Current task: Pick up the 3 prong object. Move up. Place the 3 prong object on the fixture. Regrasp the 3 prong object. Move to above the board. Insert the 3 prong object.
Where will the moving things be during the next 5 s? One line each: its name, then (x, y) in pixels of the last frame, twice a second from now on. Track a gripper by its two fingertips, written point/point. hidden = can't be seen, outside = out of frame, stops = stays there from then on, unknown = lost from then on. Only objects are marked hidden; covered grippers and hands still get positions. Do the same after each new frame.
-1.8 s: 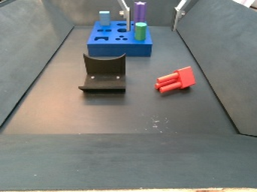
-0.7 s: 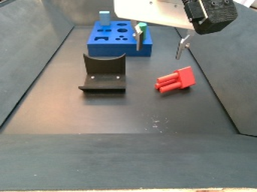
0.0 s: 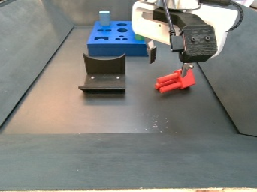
red three-prong object: (177, 80) (177, 80) (177, 80) hidden hidden (169, 77) (169, 75) (172, 63) (177, 47) (184, 26) (175, 11)
gripper: (153, 63)/(181, 74) (156, 70)/(180, 83) (154, 77)/(174, 92) (155, 80)/(174, 95) (159, 83)/(167, 90) (158, 82)/(166, 89) (157, 81)/(166, 88) (159, 68)/(168, 75) (160, 55)/(170, 61) (165, 33)/(176, 39) (157, 20)/(170, 25)

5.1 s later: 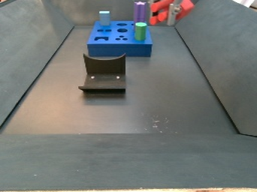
red three-prong object: (173, 9) (155, 4) (140, 6) (124, 10) (111, 12) (102, 12) hidden (102, 62) (102, 67) stops
gripper: (154, 19)/(168, 23) (140, 14)/(156, 16) (130, 13)/(146, 13) (115, 24)/(132, 24) (103, 25)/(119, 25) (94, 29)/(111, 28) (97, 55)/(111, 55) (97, 75)/(110, 75) (86, 68)/(116, 68) (81, 47)/(115, 47) (81, 18)/(116, 17)

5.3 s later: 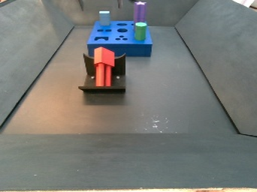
red three-prong object: (104, 66) (104, 66) (104, 66) (104, 66) (104, 66) (104, 66) (104, 66) (104, 66) (104, 66) (104, 65) (102, 57)
gripper: (84, 7)/(117, 6) (84, 8)/(117, 5) (84, 9)/(118, 6) (84, 7)/(119, 6) (84, 6)/(120, 4) (83, 5)/(120, 2) (88, 25)/(122, 23) (90, 47)/(121, 45) (92, 62)/(121, 61) (91, 63)/(120, 61) (97, 51)/(111, 51)

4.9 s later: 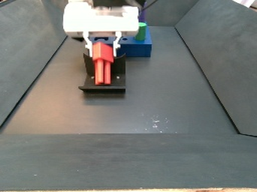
red three-prong object: (103, 62) (101, 36) (100, 13) (98, 1) hidden hidden hidden hidden hidden hidden hidden
gripper: (98, 56)/(111, 56) (96, 30)/(110, 31) outside/(111, 2) outside outside outside outside outside outside outside outside

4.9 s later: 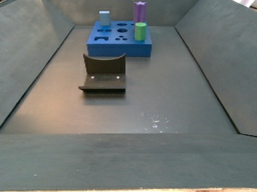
red three-prong object: hidden hidden hidden (128, 3) (126, 6) (122, 11) (120, 18) (120, 21) stops
gripper: outside outside outside outside (122, 1)/(129, 4) (120, 5)/(126, 8) (117, 12)/(123, 16) (118, 14)/(124, 18) (118, 16)/(124, 20) stops

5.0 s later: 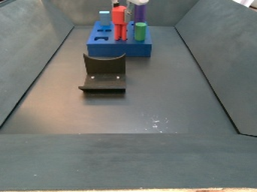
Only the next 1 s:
red three-prong object: (120, 22) (122, 25) (127, 32)
blue board with pegs: (120, 39) (120, 39) (125, 40)
gripper: (118, 16)/(124, 20) (119, 20)/(126, 23) (124, 27)/(131, 31)

